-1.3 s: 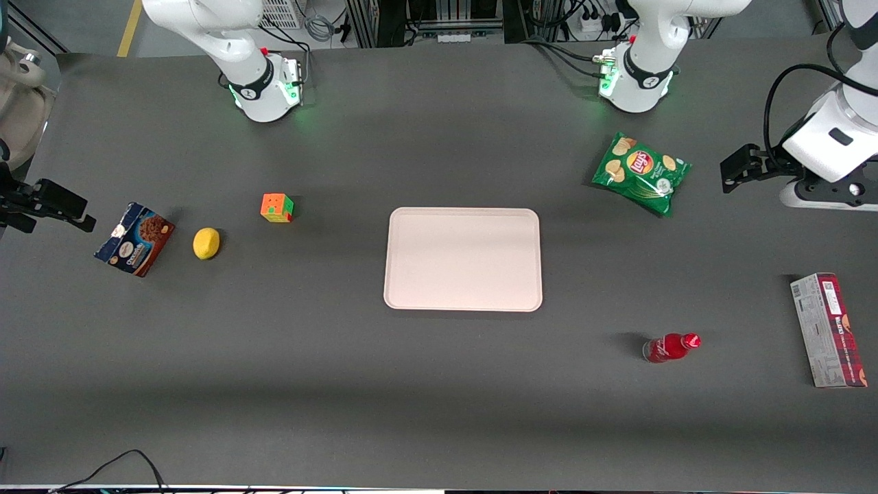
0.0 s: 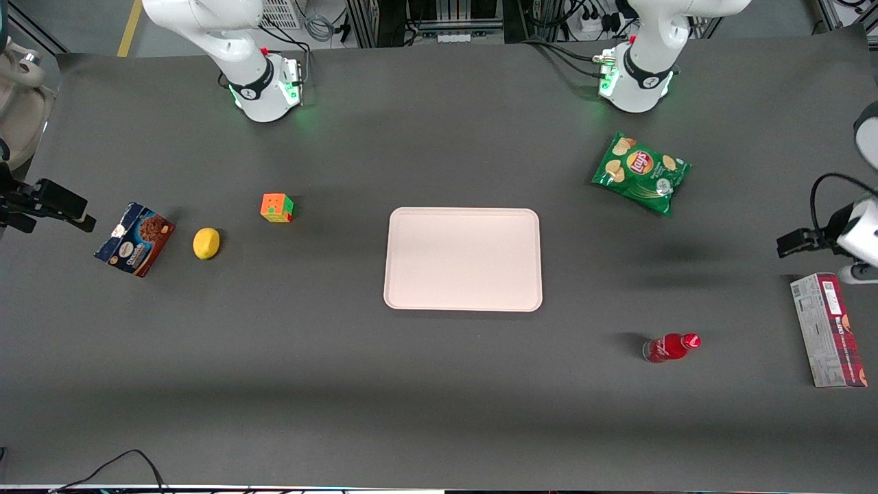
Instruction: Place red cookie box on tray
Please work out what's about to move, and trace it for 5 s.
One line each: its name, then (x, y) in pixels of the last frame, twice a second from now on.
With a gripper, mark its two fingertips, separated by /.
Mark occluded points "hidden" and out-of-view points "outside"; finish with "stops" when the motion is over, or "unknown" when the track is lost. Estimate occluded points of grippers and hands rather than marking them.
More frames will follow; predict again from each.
red cookie box: (829, 329) (829, 329) (829, 329) (829, 329) (829, 329) (828, 329) (824, 329) (815, 329) (810, 305) (766, 269) (694, 252)
gripper: (780, 254)/(830, 251) (778, 276)/(820, 277) (795, 292)/(840, 298) (818, 300)/(865, 307) (792, 309)/(832, 316) (800, 319)/(842, 326) (808, 324)/(829, 328) (805, 324)/(820, 328) (803, 302)/(817, 306) (763, 267)/(778, 269) (643, 228)/(660, 227)

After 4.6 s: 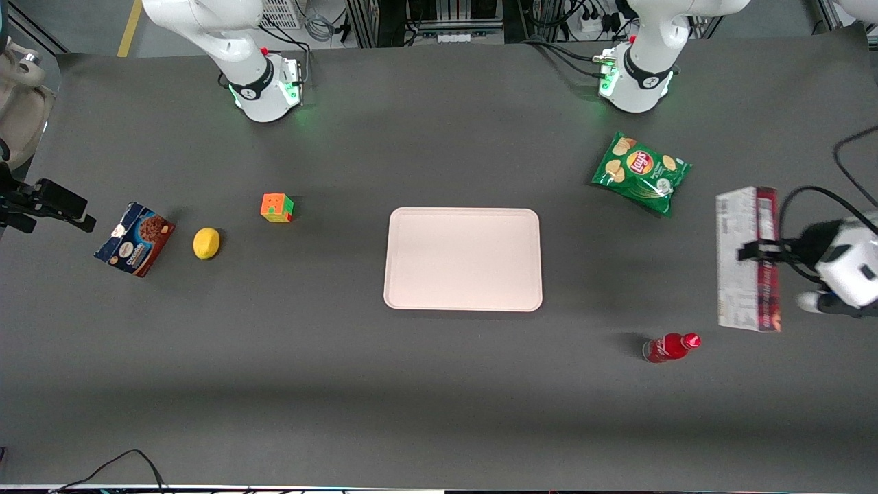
red cookie box: (749, 259) (674, 250) (599, 241) (527, 232) (528, 244) (529, 251) stops
gripper: (738, 255)/(754, 256) (610, 227)/(627, 225) (539, 234)/(554, 233) (515, 227)/(528, 227) (516, 237)/(529, 238) (519, 245)/(532, 246) (519, 250)/(538, 250) (512, 251)/(547, 252) (526, 255)/(566, 252) (630, 253)/(676, 258) (710, 223)/(763, 228)

